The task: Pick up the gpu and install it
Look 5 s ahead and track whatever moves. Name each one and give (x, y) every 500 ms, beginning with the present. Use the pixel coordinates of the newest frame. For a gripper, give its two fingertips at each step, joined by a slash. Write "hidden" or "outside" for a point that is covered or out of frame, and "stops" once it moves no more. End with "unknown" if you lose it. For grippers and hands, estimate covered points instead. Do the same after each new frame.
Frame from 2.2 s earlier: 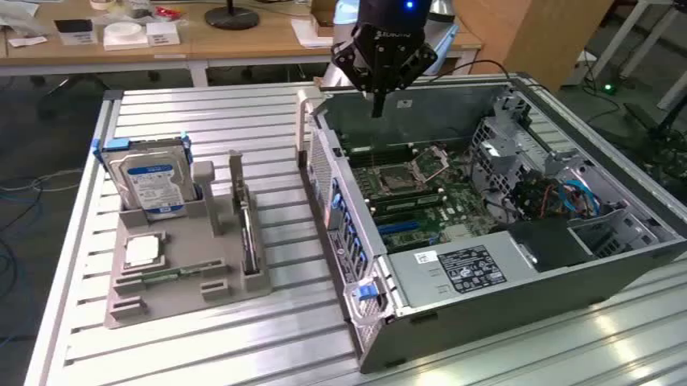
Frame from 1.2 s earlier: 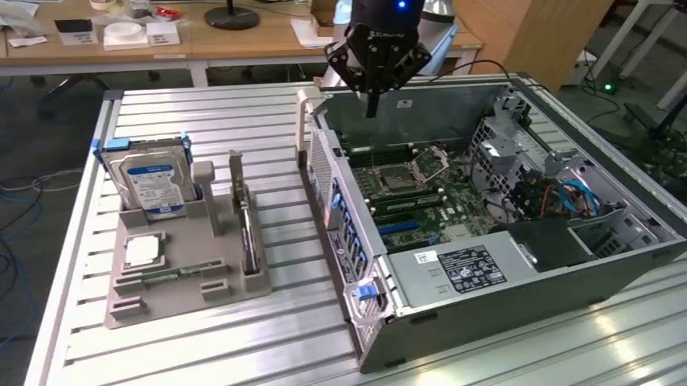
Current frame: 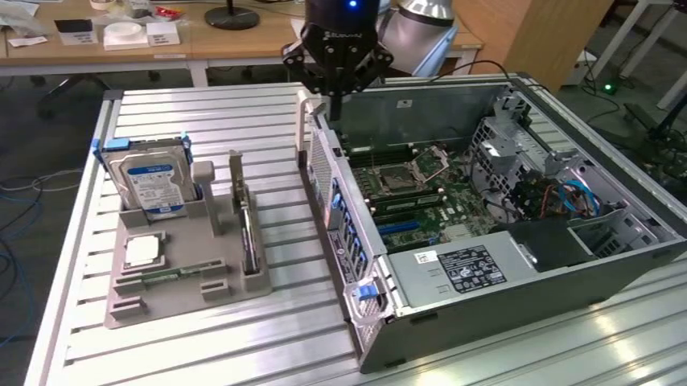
gripper: (333, 117)/(333, 117) (316, 118)/(316, 118) (299, 120)/(298, 120) (281, 121)/(281, 121) (263, 123)/(263, 123) (244, 125)/(244, 125) (226, 126)/(225, 126) (219, 127)/(218, 127) (218, 127)/(218, 127) (218, 127)/(218, 127) (224, 127)/(212, 128)

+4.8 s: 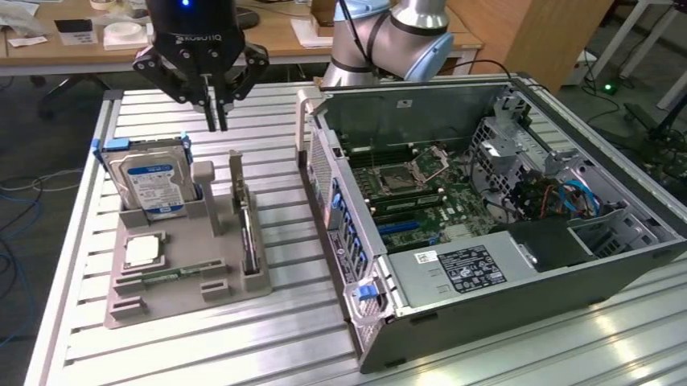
gripper: (219, 127)/(217, 127) (229, 126)/(207, 128) (237, 125)/(199, 127) (239, 127)/(196, 130) (240, 134)/(197, 138) (242, 145)/(199, 149) (243, 151)/(200, 155) (244, 159)/(202, 163) (245, 165)/(204, 169) (248, 170)/(207, 175) (250, 176)/(210, 181)

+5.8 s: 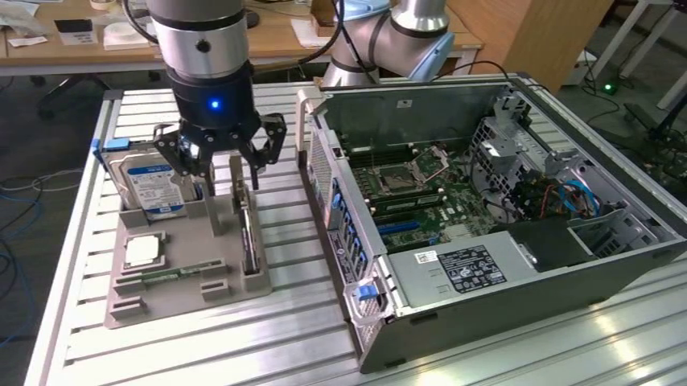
gripper: (253, 186)/(214, 191) (254, 191)/(215, 196) (255, 196)/(217, 201) (258, 201)/(218, 206) (261, 204)/(218, 211) (262, 208)/(220, 216) (262, 212)/(221, 220) (262, 216)/(221, 224) (262, 220)/(222, 228) (262, 222)/(223, 230) (263, 226)/(224, 234)

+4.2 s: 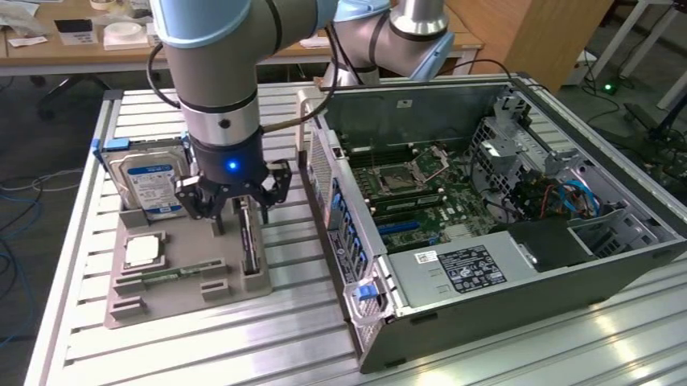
gripper: (263, 221)/(223, 229) (263, 223)/(223, 231) (263, 227)/(224, 235) (263, 231)/(225, 239) (263, 232)/(225, 240) (263, 232)/(225, 240) (259, 234)/(230, 240) stops

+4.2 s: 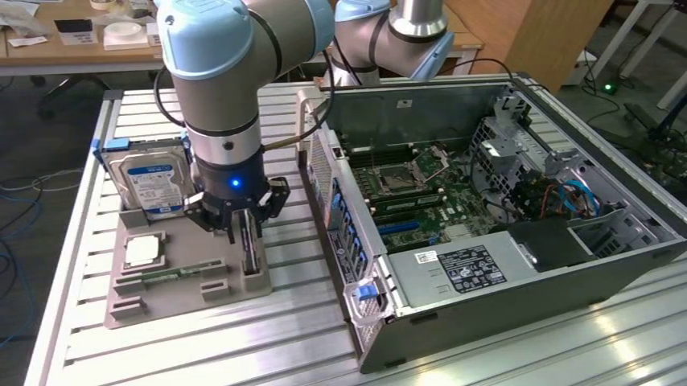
graphics card with metal bracket: (246, 222) (246, 222) (246, 222) (246, 222) (246, 222) (246, 222) (246, 222) (245, 219) (245, 213) (244, 211) (244, 208)
gripper: (257, 234)/(232, 239) (254, 235)/(235, 239) (255, 235)/(236, 239) (255, 235)/(236, 239) (253, 235)/(240, 238) (254, 235)/(241, 238) (254, 235)/(241, 238) (253, 233)/(241, 235) (252, 225)/(239, 227) (252, 218)/(238, 221) (252, 218)/(238, 221)

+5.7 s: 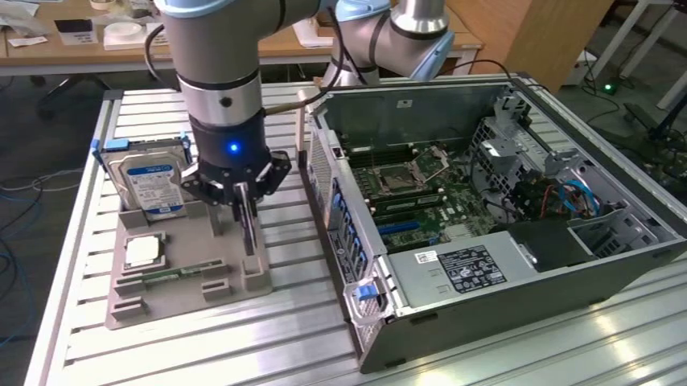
graphics card with metal bracket: (244, 204) (242, 195) (241, 186) (239, 178) (238, 168) (236, 157) (234, 146) (233, 134) (232, 125) (232, 120) (247, 119)
gripper: (251, 214)/(238, 216) (250, 207)/(236, 209) (249, 197)/(235, 200) (248, 186)/(233, 188) (246, 174)/(231, 176) (245, 162)/(229, 164) (244, 150)/(227, 153) (242, 139)/(226, 141) (241, 128)/(224, 130) (241, 126)/(224, 128) (251, 125)/(233, 127)

